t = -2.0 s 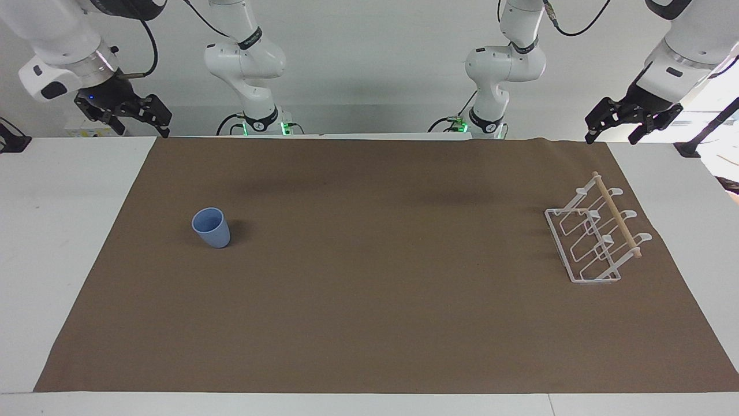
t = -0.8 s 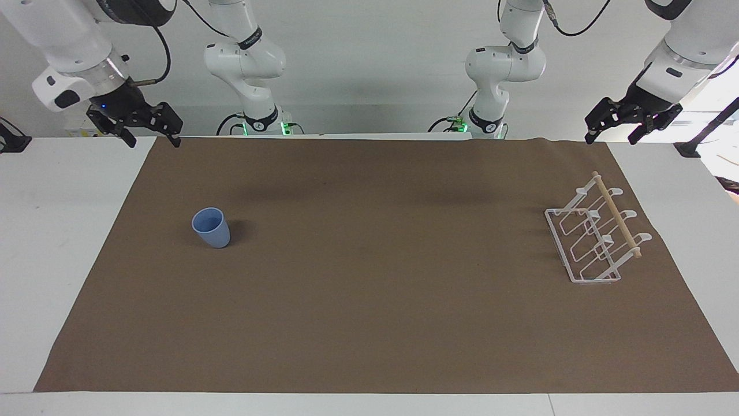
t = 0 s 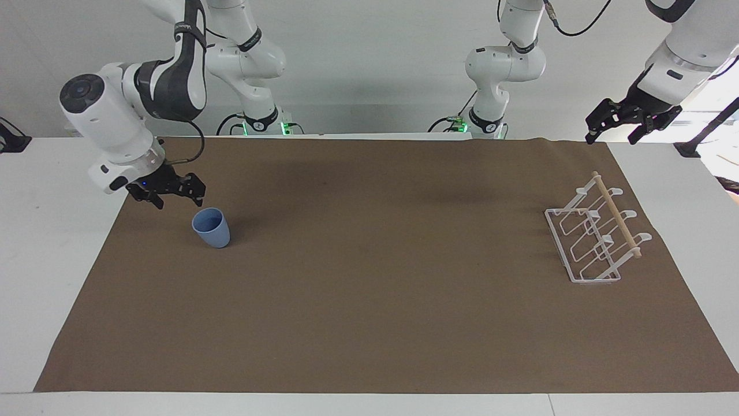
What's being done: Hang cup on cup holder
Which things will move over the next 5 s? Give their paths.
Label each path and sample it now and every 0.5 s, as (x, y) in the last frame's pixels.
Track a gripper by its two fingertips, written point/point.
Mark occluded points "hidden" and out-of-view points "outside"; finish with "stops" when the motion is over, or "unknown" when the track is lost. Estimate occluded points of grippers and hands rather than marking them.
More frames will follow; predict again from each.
blue cup: (211, 228) (211, 228) (211, 228) (211, 228) (212, 227) (219, 215) (253, 192) (296, 174) (339, 157) (365, 150) (370, 152)
robot's left gripper: (591, 140)/(631, 140) (590, 140)/(630, 139) (589, 139)/(629, 139) (589, 140)/(628, 139) (586, 139)/(625, 139) (585, 139)/(623, 137) (560, 156)/(591, 146) (516, 180)/(525, 155) (472, 186)/(468, 159) (424, 185)/(422, 159) (418, 185)/(416, 159)
robot's right gripper: (164, 206)/(200, 204) (180, 219)/(210, 216) (184, 228)/(209, 225) (191, 230)/(208, 227) (196, 229)/(203, 228) (201, 220)/(203, 219) (237, 195)/(238, 194) (285, 181)/(286, 180) (327, 163)/(328, 162) (355, 156)/(356, 155) (358, 157)/(358, 157)

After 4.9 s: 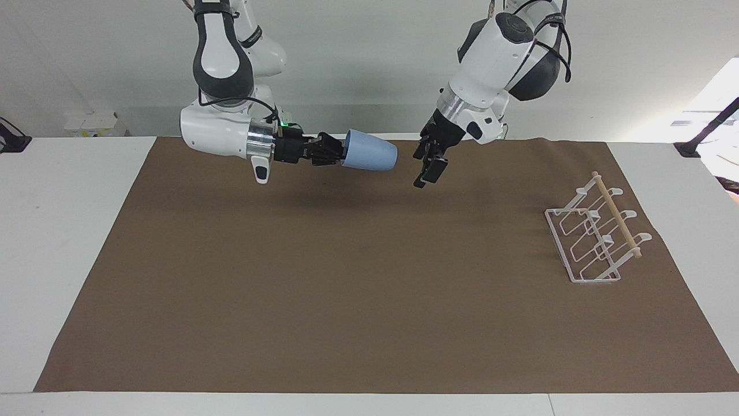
blue cup: (369, 151) (376, 154) (385, 155) (385, 156) (385, 154) (386, 153) (388, 149) (427, 150) (505, 172) (568, 203) (612, 215)
robot's left gripper: (418, 185)/(417, 159) (408, 181)/(408, 155) (388, 181)/(390, 156) (385, 180)/(387, 155) (382, 176)/(385, 153) (381, 175)/(384, 154) (381, 169)/(385, 148) (413, 166)/(419, 145) (523, 192)/(525, 166) (574, 224)/(568, 196) (626, 235)/(614, 207)
robot's right gripper: (358, 157)/(359, 156) (359, 158)/(359, 157) (374, 159)/(375, 158) (374, 160)/(374, 159) (374, 159)/(375, 158) (374, 158)/(375, 157) (369, 162)/(375, 153) (352, 168)/(364, 153) (287, 179)/(310, 165) (210, 184)/(245, 177) (144, 148)/(184, 148)

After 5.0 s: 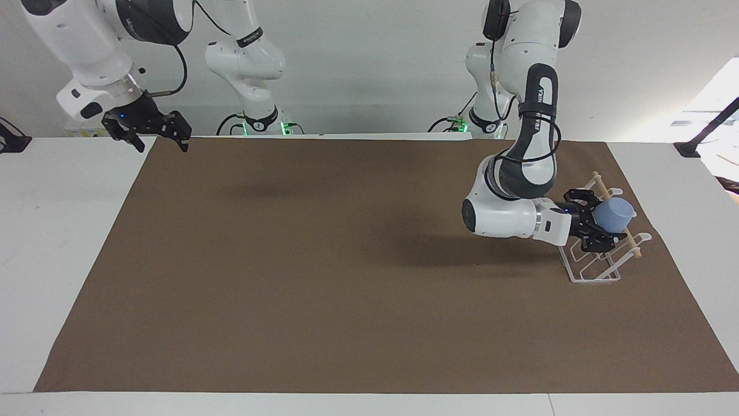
blue cup: (612, 215) (621, 219) (617, 225) (604, 237) (598, 244) (597, 246) (591, 254) stops
robot's left gripper: (626, 235)/(614, 207) (637, 238)/(625, 210) (632, 243)/(621, 216) (619, 255)/(609, 228) (612, 262)/(603, 235) (616, 264)/(603, 233) (656, 250)/(636, 216) (692, 222)/(669, 187) (683, 206)/(664, 172) (633, 197)/(632, 163) (594, 177)/(616, 156)
robot's right gripper: (144, 149)/(184, 148) (124, 126)/(167, 126) (127, 131)/(169, 132) stops

